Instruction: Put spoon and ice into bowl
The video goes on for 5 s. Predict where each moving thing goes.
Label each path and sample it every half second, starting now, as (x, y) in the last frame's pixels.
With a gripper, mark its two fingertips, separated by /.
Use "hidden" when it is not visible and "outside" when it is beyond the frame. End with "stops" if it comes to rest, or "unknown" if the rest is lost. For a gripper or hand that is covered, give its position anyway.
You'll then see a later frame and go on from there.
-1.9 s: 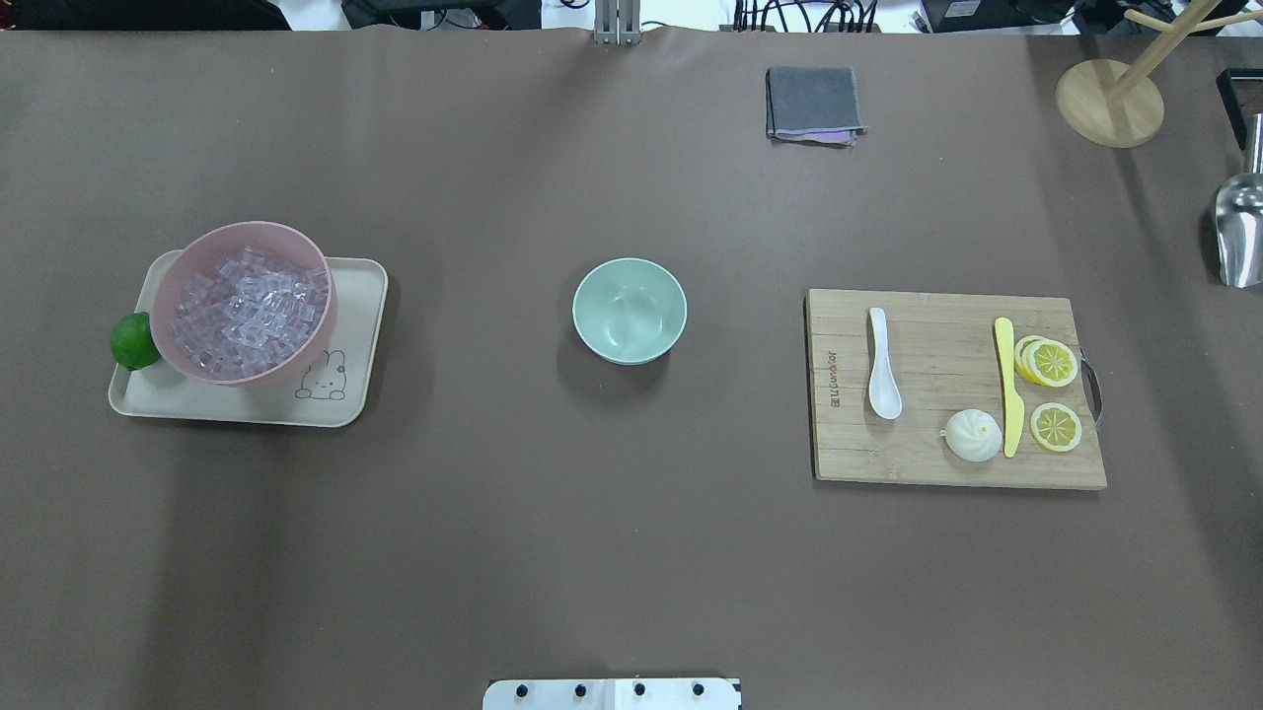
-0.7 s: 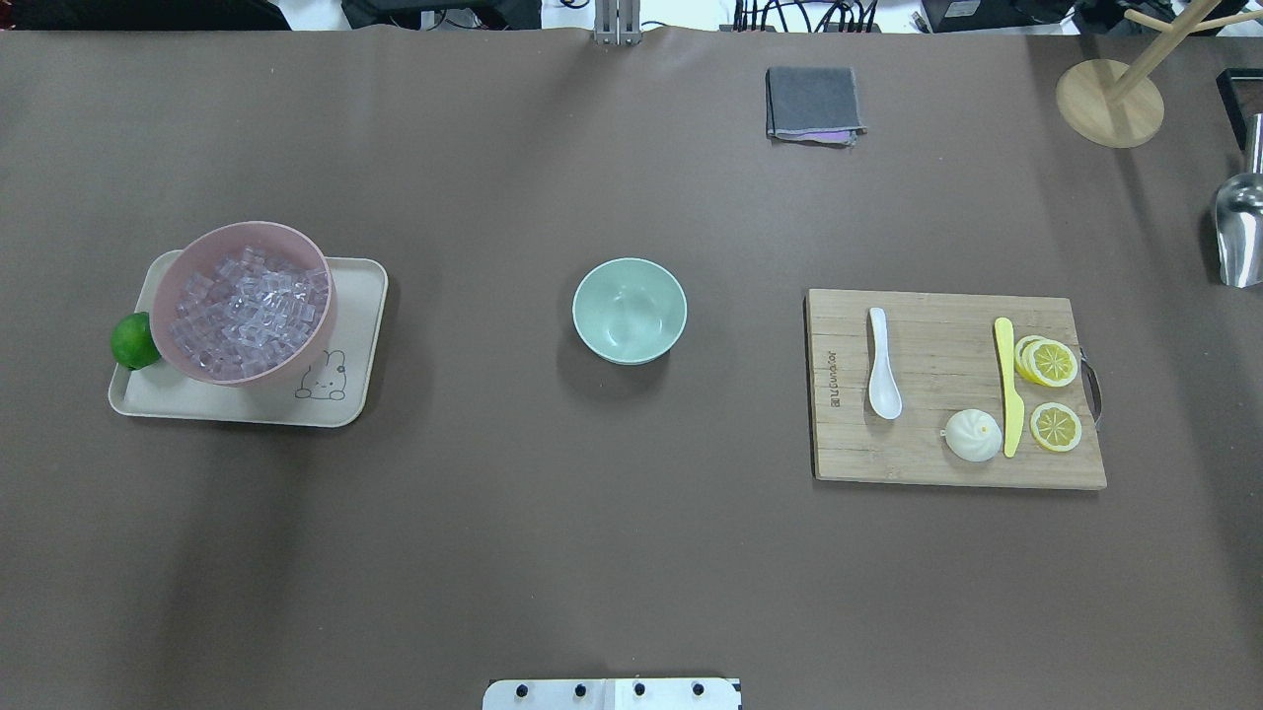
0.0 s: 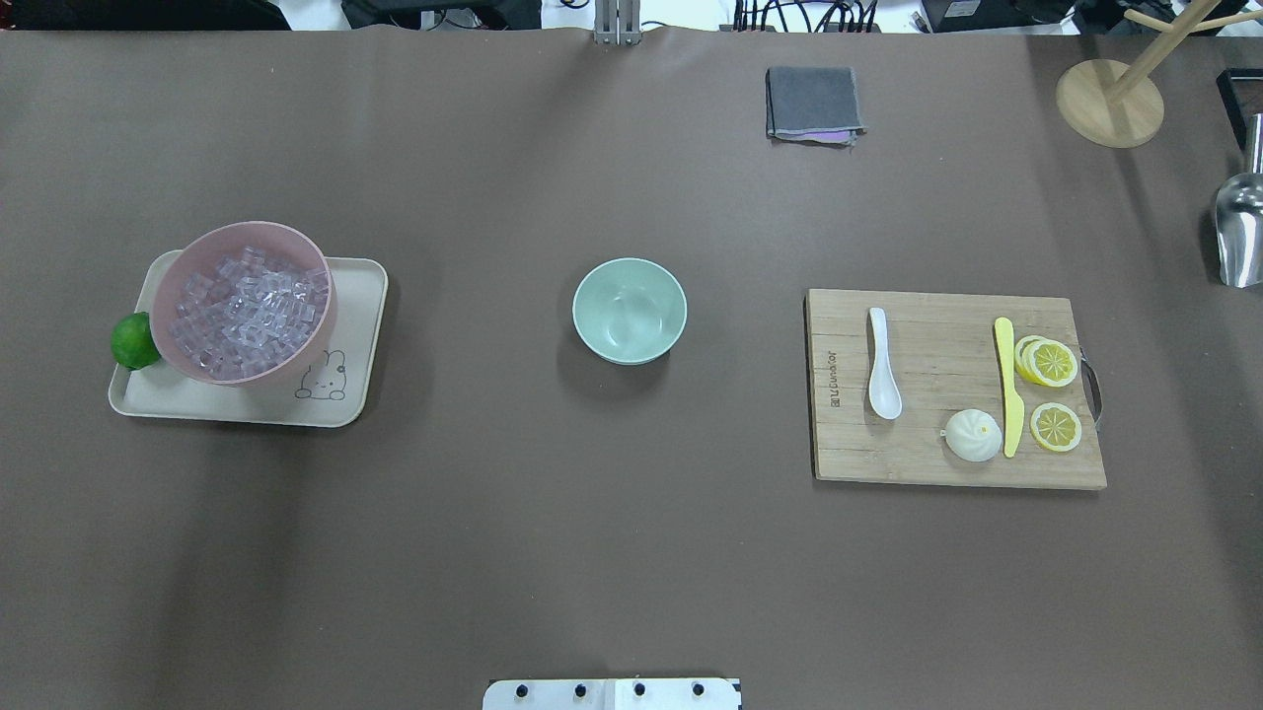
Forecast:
robot's left gripper: outside outside outside outside outside outside (18, 259)/(100, 254) (108, 259)/(188, 252) (124, 251)/(203, 244) stops
robot's right gripper: outside outside outside outside outside outside (1117, 284)/(1183, 287) (979, 301)/(1044, 305) (894, 337)/(956, 337) (863, 343)/(920, 343) (859, 348)/(911, 348)

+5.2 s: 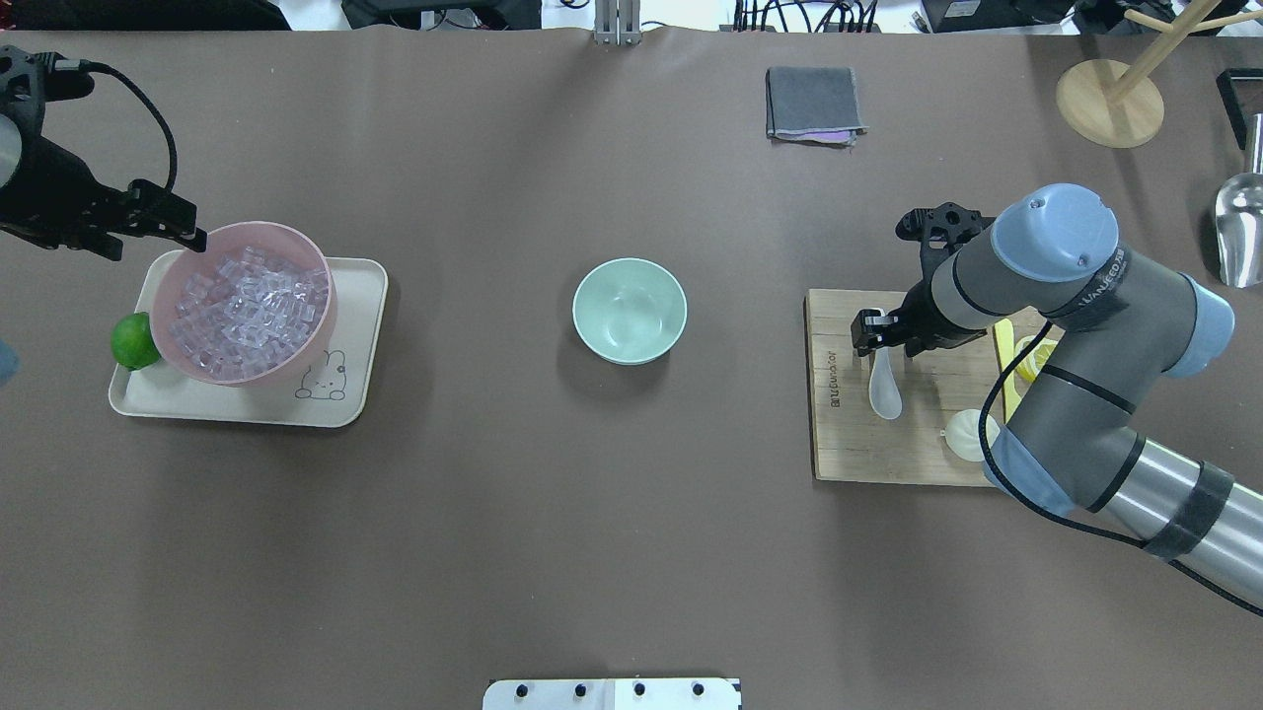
white ceramic spoon: (882, 365) (880, 364) (854, 353) (794, 332) (726, 316) (657, 301) (641, 300) stops
robot's left gripper: (119, 249)/(199, 243) (118, 250)/(198, 243) (118, 251)/(197, 244) (115, 255)/(195, 248) (113, 257)/(193, 250) (127, 270)/(206, 265) (169, 308)/(242, 308) (194, 328)/(255, 331) (209, 327)/(264, 330) stops
robot's right gripper: (863, 350)/(905, 350) (865, 348)/(889, 348) (855, 335)/(867, 336) (781, 300)/(793, 303) (675, 269)/(687, 274) (646, 262)/(666, 273) (647, 241)/(714, 274) (758, 243)/(827, 271) (793, 245)/(863, 272) (864, 240)/(935, 263) (971, 233)/(1042, 251)

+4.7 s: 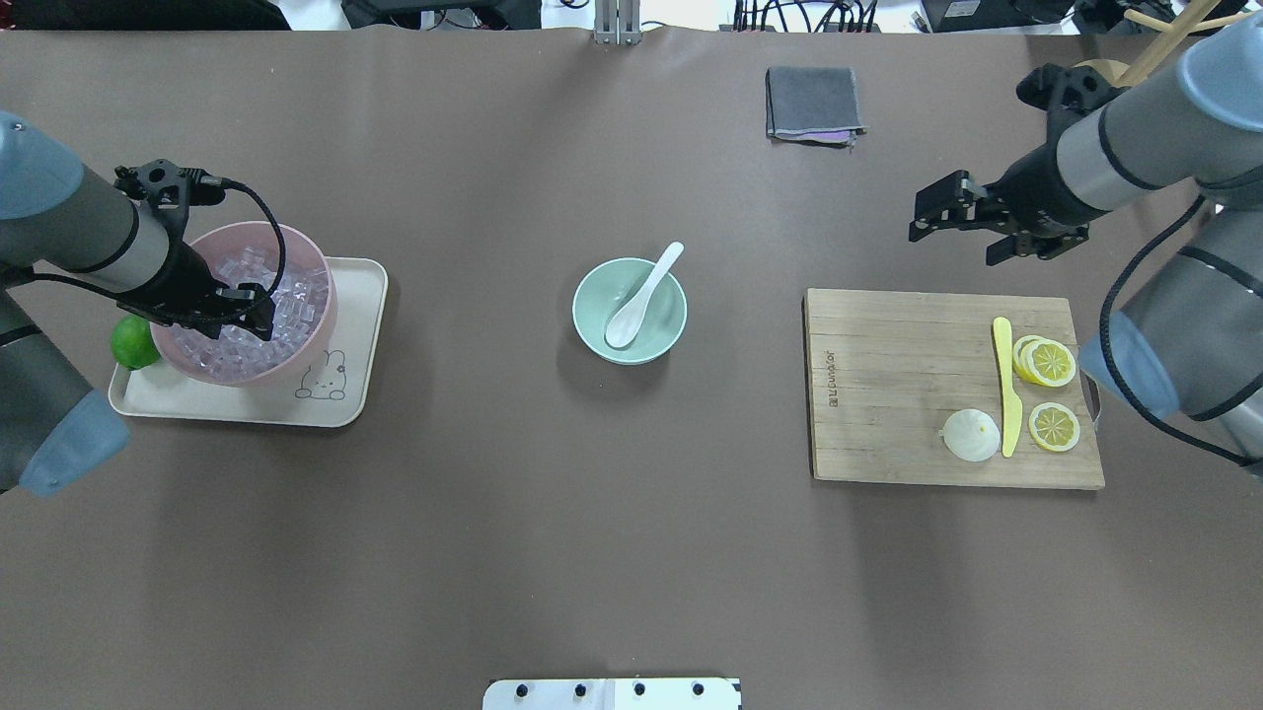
clear ice cube: (255, 339) (255, 339) (255, 339) (254, 340) (253, 345) (325, 313) (408, 276) (522, 273) (612, 293) (608, 325) (608, 325)
robot's left gripper: (218, 329)/(266, 331) (220, 331)/(268, 333) (231, 337)/(272, 336) (232, 338)/(270, 337) (245, 340)/(264, 340) (247, 313)/(267, 312) (374, 264)/(395, 262) (553, 271)/(574, 268) (594, 284)/(626, 279) (424, 258)/(500, 260) (115, 189)/(194, 216)
robot's right gripper: (911, 236)/(982, 257) (981, 233)/(1052, 250) (990, 231)/(1061, 249) (995, 230)/(1066, 249) (1002, 227)/(1073, 248) (1035, 216)/(1104, 237) (1126, 229)/(1196, 242) (1216, 256)/outside (1241, 266)/outside (1243, 267)/outside outside

